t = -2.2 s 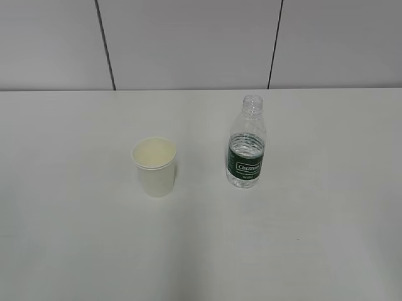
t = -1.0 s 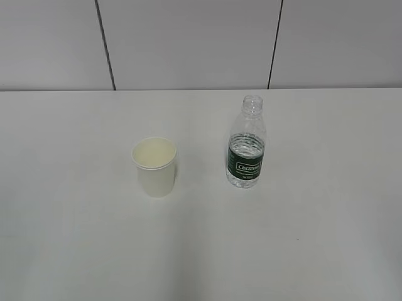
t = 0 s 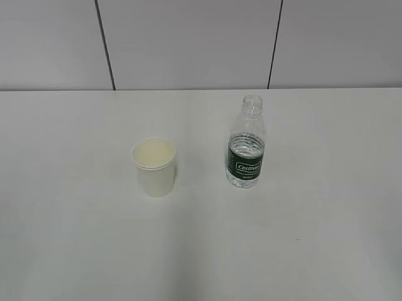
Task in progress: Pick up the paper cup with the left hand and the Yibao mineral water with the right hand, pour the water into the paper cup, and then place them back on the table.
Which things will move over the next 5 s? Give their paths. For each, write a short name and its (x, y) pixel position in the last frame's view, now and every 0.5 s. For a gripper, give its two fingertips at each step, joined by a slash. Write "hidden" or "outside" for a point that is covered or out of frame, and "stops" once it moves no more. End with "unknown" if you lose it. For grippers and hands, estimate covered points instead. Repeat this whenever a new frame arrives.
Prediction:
robot's left gripper: outside outside outside outside outside (7, 119)/(40, 125) (44, 155)/(72, 164) (75, 173)/(98, 189) (105, 167)/(122, 186) (121, 167)/(140, 188) (147, 162)/(166, 183)

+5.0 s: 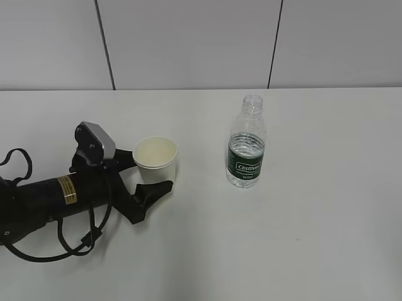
white paper cup: (156, 165) (155, 163) (154, 162) (156, 164) (162, 172) (167, 178) (168, 178) (169, 174) (172, 168) (176, 182) (179, 194)
robot's left gripper: (147, 162)/(166, 183) (146, 158)/(166, 176) (147, 158)/(165, 176) (151, 162)/(167, 177) (154, 165)/(168, 180) (165, 177)/(176, 196) (166, 178)/(176, 197) (164, 176)/(175, 194) (171, 174)/(179, 196) (176, 175)/(182, 199) (178, 191)/(182, 216)
robot's right gripper: outside outside outside outside outside outside outside outside outside (333, 100)/(369, 84) (284, 143)/(310, 125)

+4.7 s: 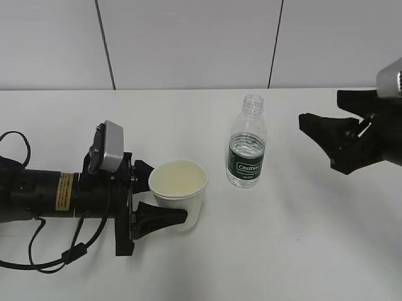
white paper cup: (179, 194) (179, 195) (178, 192) (177, 188) (177, 184) (177, 181) (185, 183) (193, 189) (207, 199) (208, 200) (207, 195)
clear water bottle with green label: (247, 147) (247, 147) (247, 147) (247, 147) (247, 147) (247, 147) (247, 146) (247, 146) (244, 145) (242, 143) (240, 137)
robot's left gripper: (178, 188)/(182, 213) (178, 189)/(182, 214) (177, 185)/(181, 208) (176, 182)/(182, 205) (176, 181)/(182, 204) (176, 176)/(183, 198) (183, 177)/(191, 198) (192, 184)/(199, 207) (206, 194)/(213, 220) stops
robot's right gripper: (303, 120)/(333, 100) (267, 156)/(290, 137) (261, 179)/(283, 160) (250, 180)/(269, 161) (238, 168)/(260, 146) (233, 161)/(253, 141) (233, 161)/(250, 144) (235, 160)/(249, 146) (233, 159)/(245, 142) (233, 158)/(244, 138) (231, 144)/(241, 123)

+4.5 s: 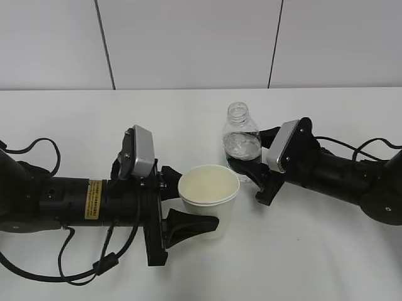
white paper cup: (209, 200) (207, 195) (206, 190) (205, 188) (206, 191) (206, 194) (206, 196) stops
clear water bottle with green label: (242, 144) (240, 137) (239, 131) (238, 128) (237, 130) (237, 129) (236, 125) (234, 124) stops
robot's left gripper: (206, 194)/(213, 220) (205, 196)/(212, 221) (201, 183)/(210, 206) (201, 184)/(210, 206) (202, 187)/(210, 210) (203, 190)/(210, 214) (202, 186)/(210, 209) (202, 186)/(210, 209) (200, 190)/(208, 213) stops
robot's right gripper: (233, 159)/(244, 138) (231, 146)/(241, 124) (231, 138)/(240, 114) (232, 139)/(239, 114) (234, 138)/(238, 113) (234, 133)/(237, 109) (235, 130)/(237, 106) (235, 129)/(236, 106) (234, 120)/(235, 98) stops

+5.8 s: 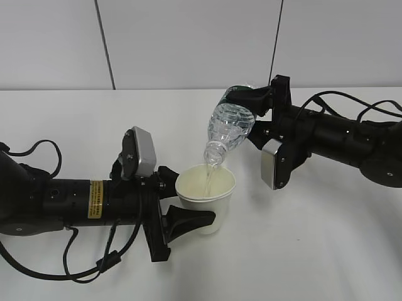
white paper cup: (205, 198) (205, 198) (205, 198) (205, 198) (205, 199) (205, 199) (205, 198) (204, 194) (203, 189) (192, 167) (160, 146)
clear water bottle with green label: (232, 122) (232, 122) (232, 122) (232, 122) (232, 121) (232, 121) (232, 121) (233, 119) (234, 112) (245, 88) (246, 100)
robot's left gripper: (202, 192)/(210, 215) (202, 192)/(210, 215) (202, 192)/(210, 215) (202, 192)/(209, 215) (202, 193)/(209, 216) (202, 193)/(209, 216) (201, 193)/(209, 216) (201, 191)/(209, 213) (199, 184)/(208, 206) (189, 163)/(201, 182) (161, 146)/(174, 161)
robot's right gripper: (234, 118)/(233, 97) (234, 118)/(233, 97) (234, 117)/(232, 97) (234, 117)/(232, 97) (234, 117)/(232, 97) (234, 116)/(232, 96) (234, 115)/(232, 95) (232, 118)/(231, 96) (230, 118)/(236, 92) (233, 105)/(247, 87) (231, 114)/(245, 102)

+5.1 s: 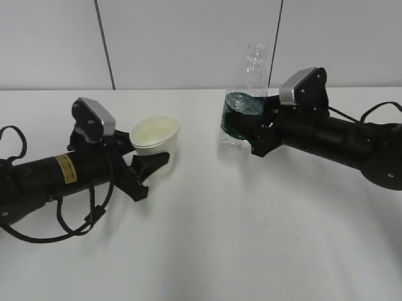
white paper cup: (155, 143) (154, 150) (152, 158) (151, 164) stops
clear water bottle with green label: (246, 102) (241, 118) (236, 135) (232, 149) (232, 151) (235, 150) stops
robot's left gripper: (152, 143)/(165, 157) (141, 148)/(155, 161) (145, 160)/(157, 173) (147, 162)/(161, 177) (147, 157)/(161, 173) (147, 157)/(162, 174) (138, 162)/(153, 180) (119, 166)/(133, 185) (111, 171)/(125, 190) (103, 173)/(119, 189) (96, 170)/(112, 185)
robot's right gripper: (231, 117)/(246, 105) (233, 131)/(247, 119) (226, 152)/(238, 138) (221, 165)/(234, 143) (222, 167)/(237, 143) (227, 167)/(242, 145) (232, 171)/(246, 148) (241, 179)/(254, 156) (254, 185)/(266, 161) (267, 172)/(281, 148) (283, 169)/(302, 150)

